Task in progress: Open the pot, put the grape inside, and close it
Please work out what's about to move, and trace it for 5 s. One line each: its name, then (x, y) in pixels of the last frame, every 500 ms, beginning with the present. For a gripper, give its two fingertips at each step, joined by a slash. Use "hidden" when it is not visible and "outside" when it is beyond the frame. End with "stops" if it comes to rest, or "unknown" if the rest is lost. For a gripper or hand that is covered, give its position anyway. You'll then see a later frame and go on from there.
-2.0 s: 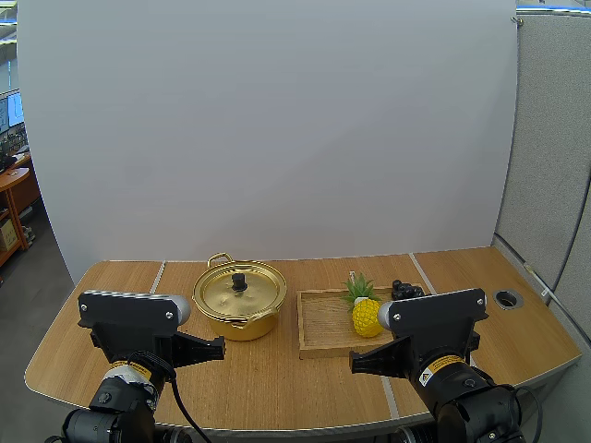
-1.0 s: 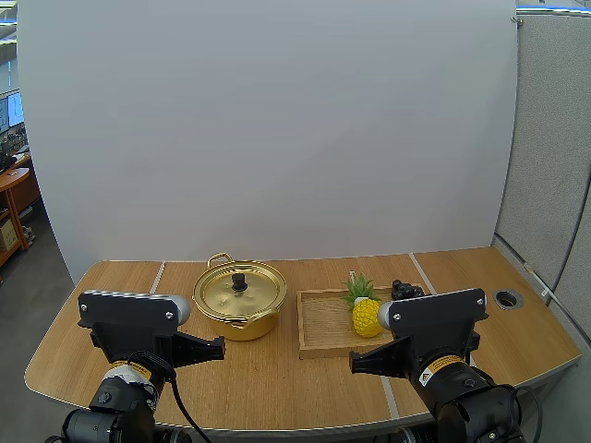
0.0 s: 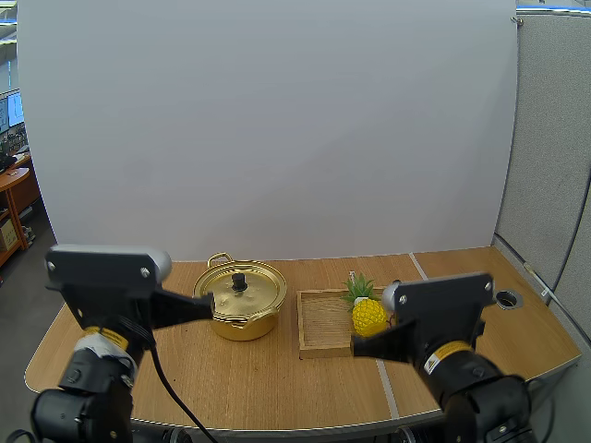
robot's left gripper: (160, 253)/(160, 253) (134, 183)/(134, 183) (89, 136)/(89, 136) (108, 204)/(108, 204) (139, 224)/(139, 224) (165, 243)/(165, 243) (166, 259)/(184, 264) (161, 262)/(203, 280) (181, 256)/(219, 277) (208, 234)/(236, 252) (230, 250)/(252, 270)
robot's right gripper: (406, 312)/(406, 312) (429, 230)/(429, 230) (468, 200)/(468, 200) (481, 219)/(481, 219) (454, 226)/(454, 226) (434, 239)/(434, 239) (408, 249)/(447, 245) (398, 250)/(454, 244) stops

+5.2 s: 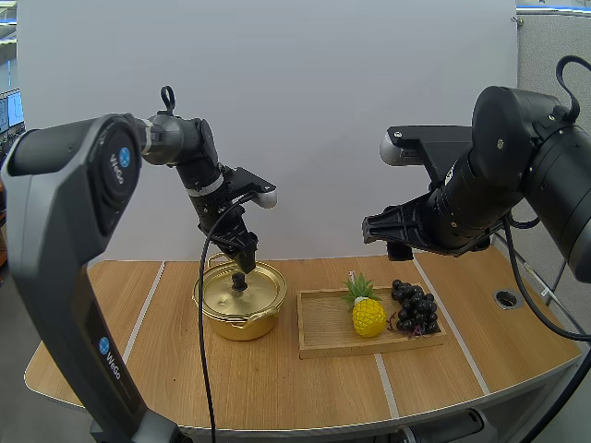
gold pot lid with black knob: (239, 290) (239, 290) (239, 290) (239, 290) (239, 290) (237, 267) (234, 230) (223, 152) (208, 54) (201, 10) (200, 4)
robot's left gripper: (232, 246)/(253, 265) (232, 255)/(253, 273) (233, 265)/(254, 282) (232, 267)/(253, 283) (234, 269)/(255, 285) (241, 273)/(249, 279) (240, 242)/(248, 248) (228, 134)/(239, 142) (203, 18)/(217, 26) outside outside
robot's right gripper: (395, 249)/(450, 245) (395, 249)/(450, 245) (395, 249)/(450, 245) (395, 249)/(450, 245) (395, 249)/(450, 245) (395, 249)/(450, 245) (395, 249)/(450, 245) (395, 249)/(450, 245) (395, 249)/(450, 245) (397, 249)/(453, 245) (413, 267)/(465, 261)

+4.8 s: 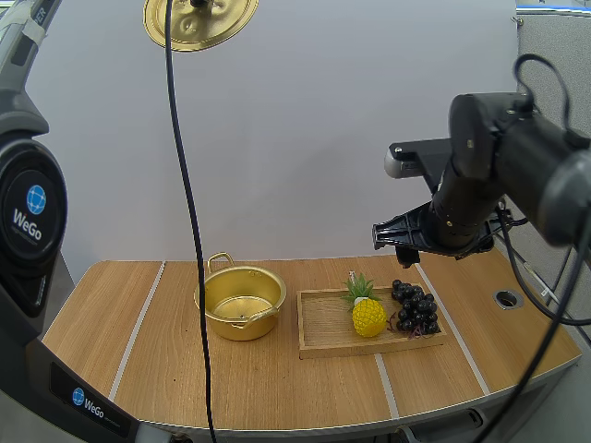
bunch of dark grapes: (415, 309) (415, 309) (415, 309) (415, 309) (415, 309) (415, 309) (415, 309) (415, 309) (415, 309) (415, 308) (408, 298)
robot's right gripper: (409, 258)/(463, 252) (419, 282)/(469, 277) (427, 298)/(471, 297) (415, 282)/(454, 283) (400, 278)/(436, 277) (397, 286)/(432, 284) (396, 291)/(431, 290) (395, 299)/(429, 297) (394, 298)/(429, 297) (401, 298)/(421, 297) (402, 275)/(419, 275)

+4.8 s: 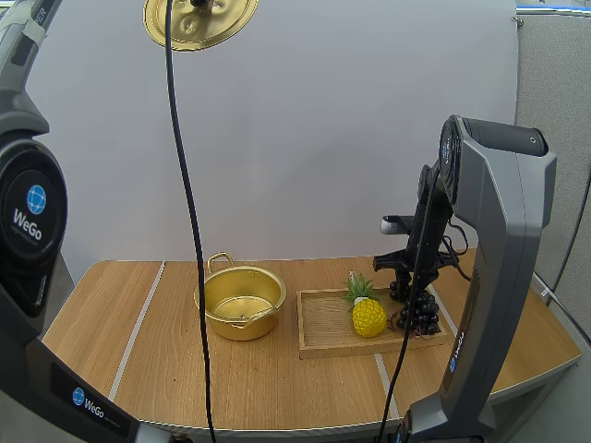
bunch of dark grapes: (415, 307) (397, 283) (380, 259) (362, 234) (317, 240) (272, 245) (240, 256) (236, 272) (245, 285) (248, 293) (248, 296)
robot's right gripper: (401, 293)/(419, 293) (406, 246)/(424, 246) (391, 210)/(410, 211) (341, 207)/(359, 207) (255, 205)/(273, 202) (229, 216)/(245, 214) (212, 229)/(227, 228) (216, 252)/(230, 248) (227, 278)/(241, 274) (234, 290)/(247, 285) (233, 297)/(246, 293)

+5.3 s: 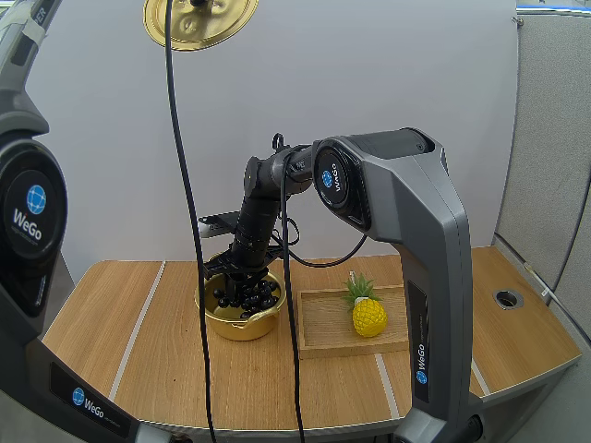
gold pot lid with black knob: (200, 4) (200, 4) (200, 4) (200, 4) (200, 4) (200, 4) (200, 4) (200, 4) (200, 4) (200, 4) (204, 31)
robot's right gripper: (233, 295)/(246, 291) (228, 298)/(258, 286) (225, 262)/(256, 250) (235, 239)/(268, 224) (246, 208)/(282, 191) (281, 184)/(307, 169) (320, 174)/(320, 174) (336, 190)/(336, 190) (366, 266)/(366, 266) (359, 295)/(359, 295) (357, 296)/(357, 296)

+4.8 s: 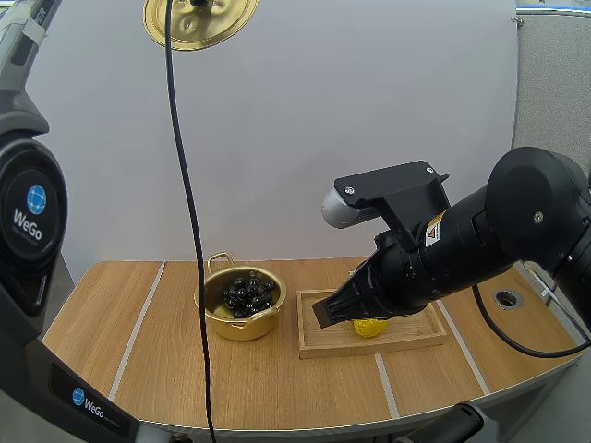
gold pot lid with black knob: (200, 4) (209, 72) (217, 140) (227, 216) (235, 257) (238, 278) (240, 290) stops
robot's left gripper: outside outside/(217, 4) (218, 114)/(230, 122) (230, 195)/(240, 203) (241, 240)/(249, 246) (243, 262)/(251, 268) (244, 276)/(252, 282) (244, 277)/(252, 282) (238, 271)/(260, 287) (233, 231)/(257, 250) (220, 186)/(249, 209)

